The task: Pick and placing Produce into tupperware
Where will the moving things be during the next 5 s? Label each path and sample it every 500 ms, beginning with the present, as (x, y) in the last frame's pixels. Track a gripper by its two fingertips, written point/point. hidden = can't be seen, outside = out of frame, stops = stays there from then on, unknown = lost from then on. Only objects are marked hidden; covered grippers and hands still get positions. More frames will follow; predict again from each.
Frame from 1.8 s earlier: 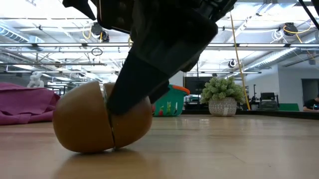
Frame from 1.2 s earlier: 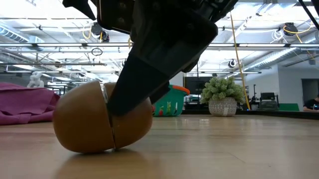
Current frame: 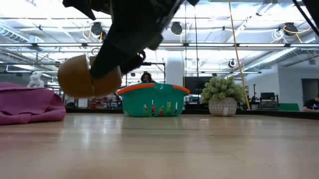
brown toy kiwi: (90, 77) (104, 61) (129, 26) (153, 60) (161, 85) hidden hidden hidden hidden hidden hidden
robot's left gripper: (96, 21)/(103, 12) (96, 21)/(102, 12) (96, 21)/(102, 13) (96, 21)/(102, 13) (96, 21)/(102, 13) (97, 20)/(104, 12) (97, 20)/(104, 12) (97, 20)/(104, 12) (97, 20)/(104, 12) (97, 20)/(104, 12) (100, 11)/(106, 0)
robot's right gripper: (97, 73)/(100, 84) (107, 61)/(110, 65) (128, 27)/(133, 30) (151, 59)/(157, 60) (160, 83)/(165, 84) (158, 83)/(163, 86) (158, 91)/(163, 93) (156, 91)/(162, 93) (152, 78)/(157, 81) (154, 8)/(156, 20) outside

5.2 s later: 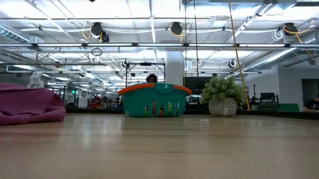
robot's left gripper: (97, 3)/outside (66, 18)/(70, 6) (81, 28)/(78, 11) (88, 42)/(87, 29) (91, 37)/(89, 25) (95, 53)/(93, 42) (93, 58)/(91, 45) (91, 63)/(89, 51) (90, 66)/(89, 56) (93, 59)/(92, 49) (94, 55)/(93, 42)
robot's right gripper: outside outside outside outside/(239, 8) (246, 12)/(236, 23) (244, 24)/(235, 34) (255, 10)/(241, 22) (248, 22)/(235, 33) (250, 16)/(236, 28) (245, 29)/(234, 40) (246, 24)/(234, 34)

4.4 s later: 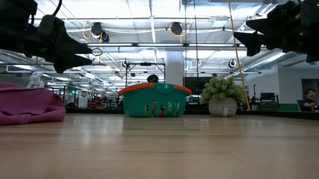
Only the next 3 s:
robot's left gripper: (92, 62)/(92, 51) (94, 55)/(93, 42) stops

